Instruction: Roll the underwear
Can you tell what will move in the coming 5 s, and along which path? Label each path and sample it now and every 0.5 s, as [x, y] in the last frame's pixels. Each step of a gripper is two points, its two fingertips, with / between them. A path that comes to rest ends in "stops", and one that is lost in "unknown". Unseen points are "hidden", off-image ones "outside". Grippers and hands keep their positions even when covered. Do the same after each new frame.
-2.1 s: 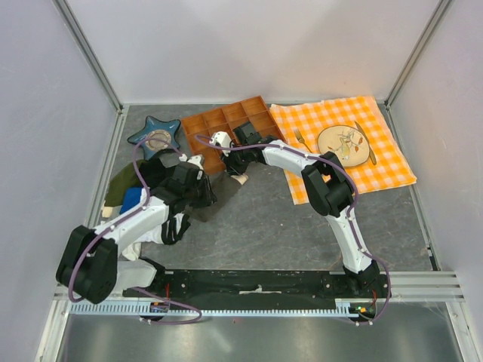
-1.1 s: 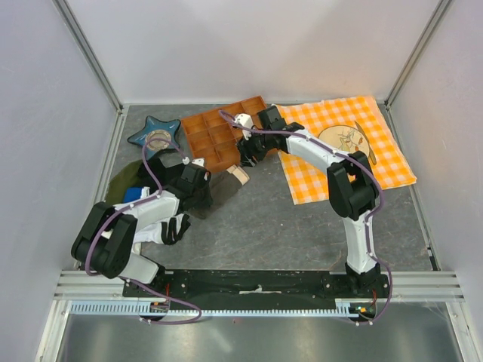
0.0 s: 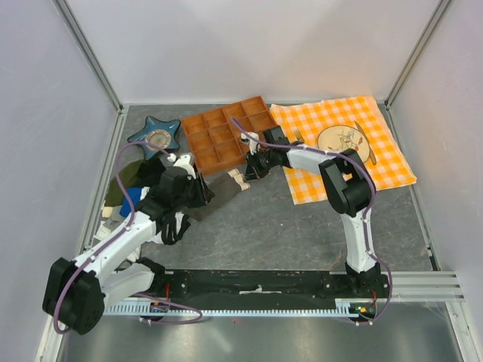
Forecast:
grey underwear with cream waistband: [218, 195] [239, 201] [242, 203] [246, 204] [248, 204] [250, 204] [249, 203] [249, 202] [250, 201] [255, 199] [263, 209]
robot's left gripper: [207, 195]/[213, 194] [215, 207]/[220, 206] [218, 206]/[222, 205] [223, 208]/[227, 207] [220, 203]/[223, 202] [224, 190]/[228, 190] [208, 166]/[228, 168] [213, 199]/[229, 205] [223, 208]/[238, 216] [234, 237]/[243, 252] [242, 243]/[250, 263]
robot's right gripper: [246, 180]/[246, 180] [270, 197]/[272, 197] [276, 192]/[282, 180] [263, 200]/[262, 188] [263, 200]/[263, 197] [266, 211]/[271, 203] [282, 199]/[279, 180] [281, 223]/[267, 211] [282, 222]/[271, 214] [275, 216]/[273, 215] [275, 236]/[274, 235]

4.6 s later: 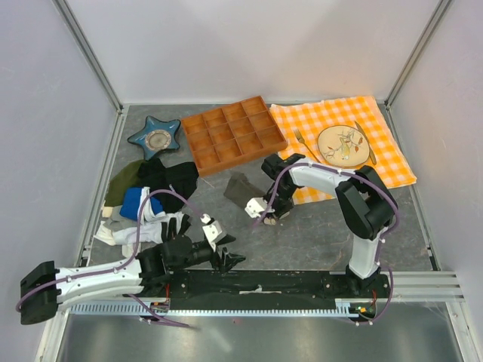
grey underwear with cream waistband: [257, 198] [265, 213] [266, 216] [267, 216] [268, 216] [267, 209] [266, 202] [264, 201] [266, 213] [269, 218] [272, 220]
robot's left gripper: [236, 239]/[245, 256] [246, 240]/[254, 260] [265, 234]/[271, 252] [272, 241]/[272, 241] [268, 237]/[268, 237] [266, 229]/[266, 229] [266, 225]/[266, 225] [260, 222]/[263, 222] [242, 235]/[248, 242] [260, 235]/[267, 251] [270, 244]/[270, 244]
robot's right gripper: [275, 220]/[274, 218] [275, 240]/[274, 239] [274, 243]/[274, 242] [274, 245]/[274, 242] [277, 225]/[275, 219] [286, 227]/[280, 217] [277, 233]/[270, 220] [272, 225]/[270, 221] [270, 233]/[268, 229] [276, 244]/[274, 241] [278, 245]/[277, 242]

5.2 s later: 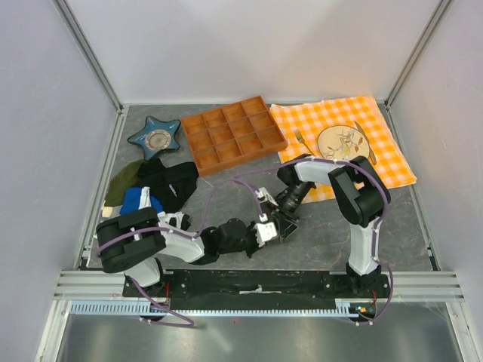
grey underwear with cream waistband: [274, 221] [278, 216] [282, 211] [283, 208] [280, 215] [281, 231] [287, 235] [291, 235] [291, 235] [290, 234] [290, 229]
robot's left gripper: [272, 241]/[272, 241] [277, 230]/[277, 230] [277, 227]/[277, 227] [272, 222]/[275, 223] [246, 232]/[252, 241] [262, 236]/[267, 255] [278, 242]/[279, 251] [285, 245]/[285, 245] [287, 244]/[287, 244] [284, 239]/[284, 239] [283, 235]/[283, 235]
robot's right gripper: [281, 240]/[278, 234] [298, 216]/[295, 205] [295, 238]/[289, 222] [289, 227]/[285, 217] [283, 222]/[281, 218] [285, 247]/[283, 245] [286, 248]/[284, 245] [293, 229]/[291, 222] [298, 225]/[298, 218] [284, 228]/[284, 227] [286, 200]/[287, 192]

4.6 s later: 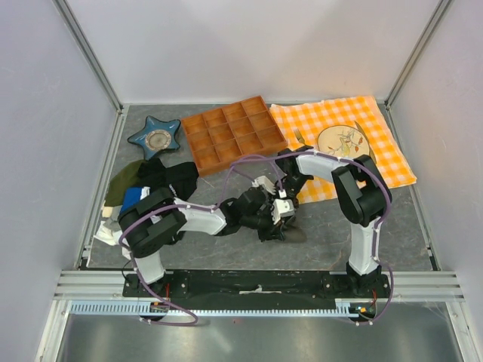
grey underwear with cream waistband: [290, 232] [290, 228] [292, 225] hidden hidden [287, 227] [290, 233] [288, 234] [274, 231] [240, 191] [210, 161]
robot's left gripper: [284, 237]/[284, 237] [281, 233]/[281, 233] [279, 229]/[279, 229] [280, 228]/[280, 228] [256, 216]/[267, 221] [265, 213]/[275, 220] [281, 222]/[287, 228] [286, 230]/[286, 230] [269, 233]/[269, 233] [234, 191]/[234, 191] [201, 156]/[201, 156]
robot's right gripper: [282, 224]/[282, 221] [291, 191]/[294, 183] [303, 224]/[300, 209] [295, 237]/[290, 225] [292, 228]/[291, 224] [294, 234]/[294, 232] [296, 236]/[296, 234] [298, 237]/[297, 235] [296, 214]/[295, 203] stops

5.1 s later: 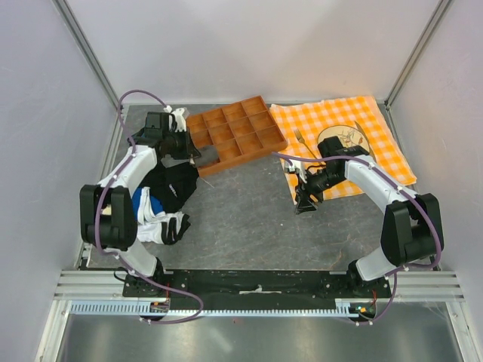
robot's left gripper: [199, 155]/[199, 155] [199, 156]/[199, 156] [201, 155]/[201, 155] [205, 156]/[205, 156] [207, 158]/[207, 158] [202, 156]/[212, 156] [201, 155]/[210, 156] [206, 158]/[206, 158] [206, 162]/[206, 162] [199, 147]/[213, 147] [171, 161]/[192, 164]
robot's right gripper: [295, 212]/[295, 200] [296, 212]/[296, 200] [296, 212]/[296, 201] [296, 211]/[297, 200] [297, 211]/[297, 200] [299, 211]/[299, 200] [299, 212]/[299, 201] [300, 213]/[300, 202] [301, 212]/[301, 201] [302, 211]/[302, 200] [311, 157]/[329, 139]

